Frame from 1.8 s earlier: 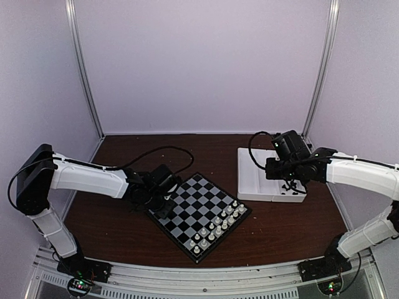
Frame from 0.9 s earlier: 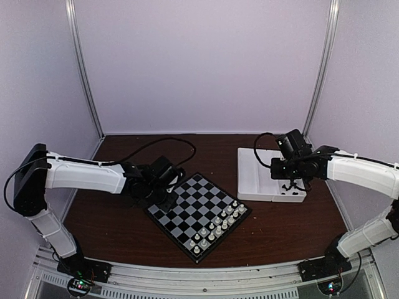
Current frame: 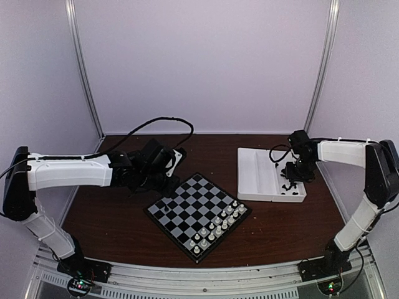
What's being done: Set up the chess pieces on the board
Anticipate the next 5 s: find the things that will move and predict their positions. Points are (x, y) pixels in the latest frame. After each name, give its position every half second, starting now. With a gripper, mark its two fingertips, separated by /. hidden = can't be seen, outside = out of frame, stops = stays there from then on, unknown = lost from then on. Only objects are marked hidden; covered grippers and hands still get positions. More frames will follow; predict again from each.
black chess pawn: hidden (289, 176) hidden hidden hidden hidden (291, 168) (239, 177) (198, 197) (195, 204) (196, 204)
left gripper: (168, 197)/(175, 189) (168, 196)/(175, 188) (169, 196)/(175, 187) (169, 195)/(176, 187) (169, 194)/(176, 186) (169, 193)/(176, 185) (170, 192)/(176, 184) (159, 192)/(165, 184) (146, 194)/(152, 185) (143, 195)/(150, 186) (143, 195)/(150, 186)
right gripper: (288, 181)/(287, 173) (287, 176)/(287, 170) (288, 177)/(287, 172) (288, 178)/(287, 173) (288, 177)/(288, 173) (289, 172)/(289, 169) (291, 168)/(290, 165) (240, 178)/(238, 175) (199, 197)/(197, 194) (196, 205)/(194, 201) (198, 206)/(194, 202)

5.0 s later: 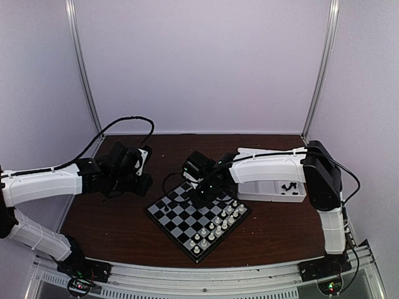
black chess pawn: (196, 204) (196, 204) (196, 204) (196, 204) (196, 204) (196, 204) (196, 204) (196, 204) (195, 204) (187, 202) (180, 203)
left gripper: (143, 195)/(150, 186) (155, 198)/(162, 189) (167, 200)/(175, 192) (176, 203)/(184, 195) (184, 205)/(191, 198) (191, 207)/(199, 202) (194, 208)/(200, 203) (195, 207)/(199, 204) (193, 206)/(197, 203) (186, 204)/(190, 201) (178, 206)/(182, 203)
right gripper: (198, 206)/(194, 202) (216, 199)/(211, 193) (233, 192)/(229, 184) (244, 188)/(241, 180) (253, 186)/(251, 177) (263, 184)/(261, 175) stops

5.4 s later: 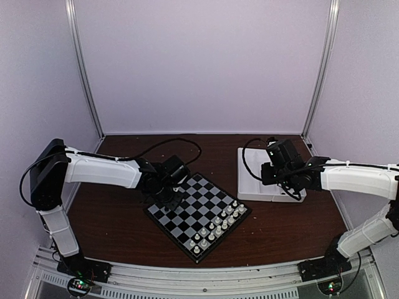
left gripper: (171, 207)/(175, 204) (171, 208)/(176, 204) (170, 205)/(177, 200) (171, 197)/(177, 189) (171, 190)/(177, 181) stops
right gripper: (264, 184)/(262, 175) (264, 184)/(262, 175) (268, 185)/(267, 175) (279, 185)/(278, 176) (287, 186)/(286, 178) (284, 188)/(284, 181) (283, 187)/(283, 180) (282, 186)/(282, 179) (282, 189)/(281, 183) stops

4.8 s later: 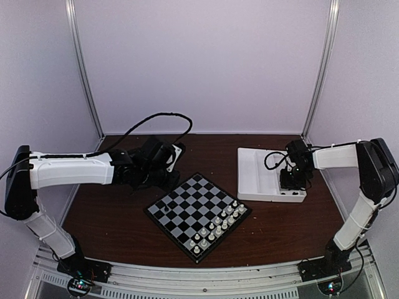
black chess pawn: hidden hidden (287, 187) (285, 190) (283, 190) hidden hidden hidden (261, 185) (269, 190) (274, 192)
right gripper: (283, 188)/(282, 184) (285, 187)/(285, 183) (287, 185)/(287, 181) (286, 187)/(285, 181) (285, 190)/(283, 183) (283, 193)/(281, 188) (282, 190)/(281, 187) (285, 184)/(283, 180) (270, 179)/(269, 176) (254, 180)/(253, 176) (266, 181)/(264, 176)

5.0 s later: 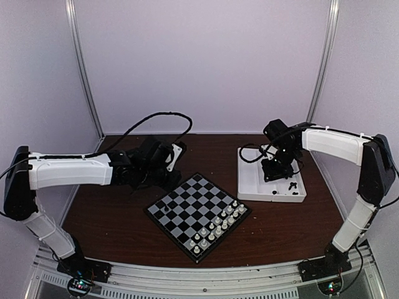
black chess pawn: (274, 192) (274, 192) hidden hidden (263, 184) (245, 176) (223, 179) (213, 186) (205, 190) stops
left gripper: (170, 191)/(177, 182) (172, 189)/(179, 181) (174, 189)/(181, 181) (175, 190)/(182, 181) (174, 190)/(181, 181) (171, 190)/(178, 181) (166, 192)/(173, 183) (163, 193)/(171, 185) (163, 195)/(171, 186) (170, 195)/(177, 187) (186, 192)/(194, 184)
right gripper: (266, 181)/(264, 176) (269, 188)/(265, 183) (269, 193)/(266, 190) (271, 190)/(268, 187) (263, 182)/(260, 180) (244, 174)/(241, 172) (224, 177)/(220, 175) (214, 184)/(211, 181) (209, 188)/(206, 185) (212, 187)/(209, 180) (234, 180)/(231, 172)

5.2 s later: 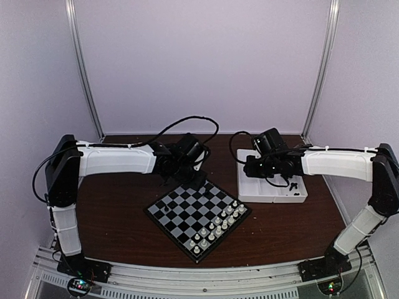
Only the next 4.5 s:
left gripper: (196, 190)/(203, 182) (204, 198)/(210, 191) (205, 201)/(212, 193) (204, 200)/(211, 193) (203, 199)/(209, 194) (204, 198)/(208, 194) (203, 199)/(207, 195) (201, 199)/(204, 195) (191, 194)/(195, 190) (182, 189)/(186, 185)
right gripper: (247, 176)/(244, 168) (256, 176)/(254, 167) (259, 176)/(257, 167) (259, 176)/(257, 168) (259, 177)/(257, 168) (257, 176)/(255, 168) stops

